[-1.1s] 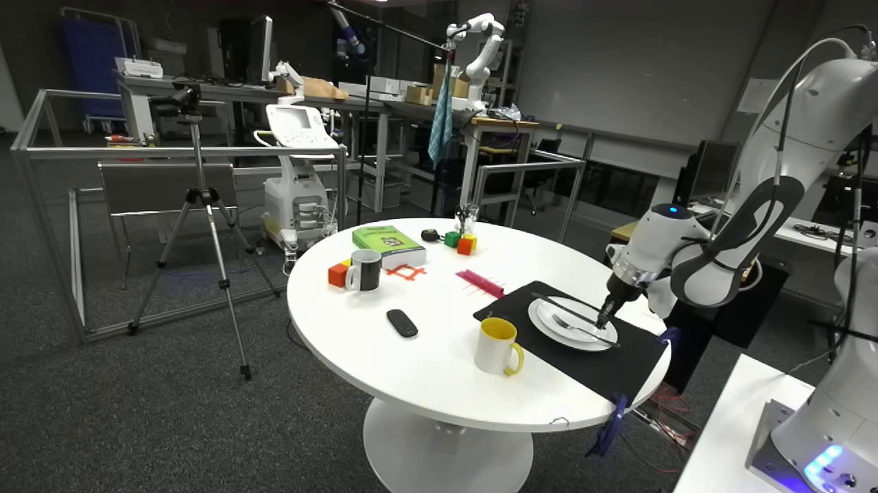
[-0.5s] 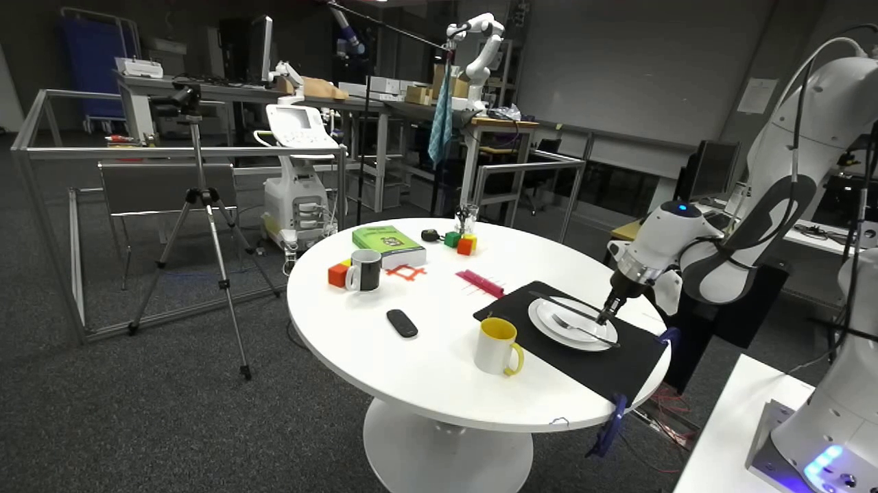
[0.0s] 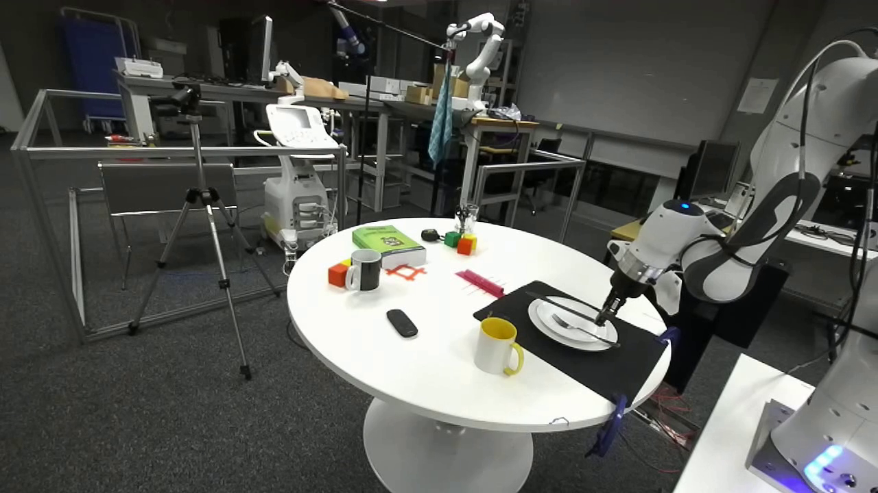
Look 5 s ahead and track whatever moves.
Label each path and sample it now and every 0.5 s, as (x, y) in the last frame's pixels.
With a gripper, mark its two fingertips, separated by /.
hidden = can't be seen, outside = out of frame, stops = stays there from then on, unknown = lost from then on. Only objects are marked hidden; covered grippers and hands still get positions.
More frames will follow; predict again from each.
silver table knife: (567, 308) (570, 313) (571, 315) (573, 318) (575, 318) (577, 318) (583, 315) (581, 314) (580, 314) (580, 316) (583, 320)
gripper: (597, 321)/(596, 324) (605, 326)/(604, 329) (605, 327)/(603, 330) (606, 330)/(605, 333) (609, 329)/(608, 332) (611, 329)/(609, 332) (617, 326)/(616, 329) (614, 323)/(613, 326) (612, 321)/(612, 324) (612, 321)/(612, 325) (617, 326)/(617, 330)

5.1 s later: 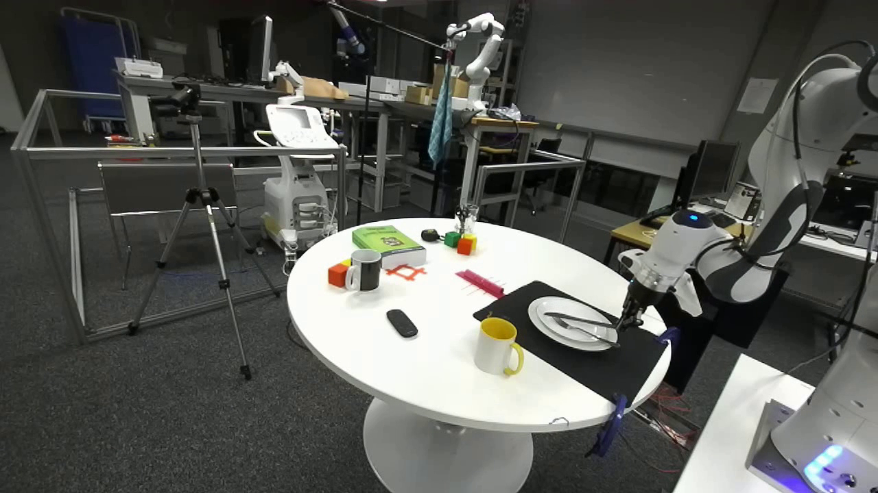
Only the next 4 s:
gripper: (618, 326)/(619, 330) (621, 322)/(621, 326) (623, 324)/(623, 328) (623, 327)/(623, 331) (622, 328)/(622, 334) (623, 319)/(623, 339) (623, 315)/(622, 339) (615, 311)/(615, 333) (611, 305)/(610, 325)

